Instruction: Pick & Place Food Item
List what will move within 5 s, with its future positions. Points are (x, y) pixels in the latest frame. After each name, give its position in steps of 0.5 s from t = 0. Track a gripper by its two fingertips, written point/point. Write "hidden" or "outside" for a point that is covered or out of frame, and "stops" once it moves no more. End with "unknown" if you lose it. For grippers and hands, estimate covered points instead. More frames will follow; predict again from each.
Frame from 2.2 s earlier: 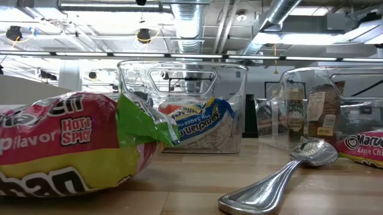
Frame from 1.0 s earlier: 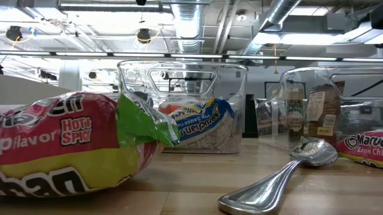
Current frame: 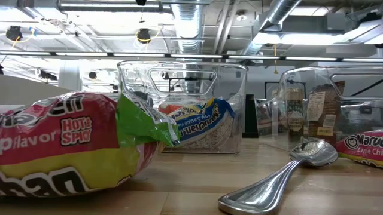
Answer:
smoked paprika tin: hidden hidden hidden hidden hidden hidden (233, 0) (236, 3) (254, 18) (284, 34) (318, 47)
robot's right gripper: outside outside outside outside outside outside outside outside (257, 13)/(250, 23) (282, 29)/(275, 37) (313, 44)/(307, 51)

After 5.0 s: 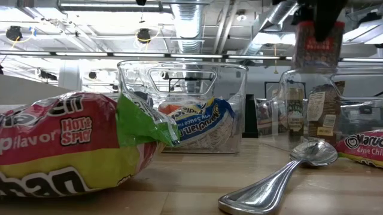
smoked paprika tin: (318, 47) (313, 81) (316, 100) (318, 113) (320, 115) (321, 118) (322, 122) stops
robot's right gripper: (313, 44)/(307, 51) (309, 77)/(302, 81) (312, 98)/(305, 102) (314, 109)/(307, 112) (315, 111)/(308, 113) (316, 111)/(307, 113) (315, 106)/(306, 110) (317, 82)/(308, 89) (305, 47)/(303, 59) (334, 8)/(333, 21) outside

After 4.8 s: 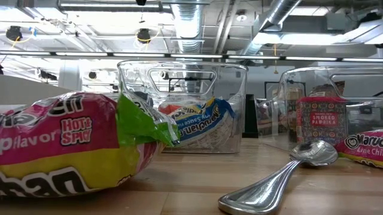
robot's right gripper: outside/(379, 12) outside outside outside outside outside outside outside outside outside outside

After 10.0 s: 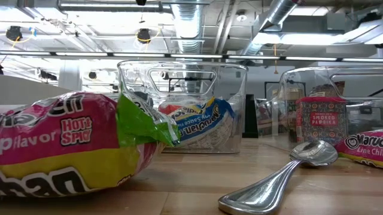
red roast beef ramen packet: (320, 0) hidden hidden (201, 57) (197, 64) (193, 72) (190, 76) (197, 84) (187, 89) (181, 95) (181, 95)
robot's right gripper: outside outside (191, 21)/(191, 21) (200, 22)/(200, 22) (189, 33)/(189, 33) (167, 40)/(167, 40) (161, 44)/(161, 44) (175, 56)/(175, 56) (162, 44)/(168, 50) (166, 33)/(179, 48) (204, 58)/(205, 59)

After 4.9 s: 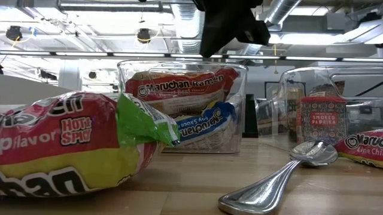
robot's right gripper: (202, 57)/(202, 57) (219, 64)/(219, 64) (229, 78)/(229, 78) (221, 65)/(221, 65) (210, 57)/(210, 57) (214, 52)/(214, 52) outside outside outside outside outside

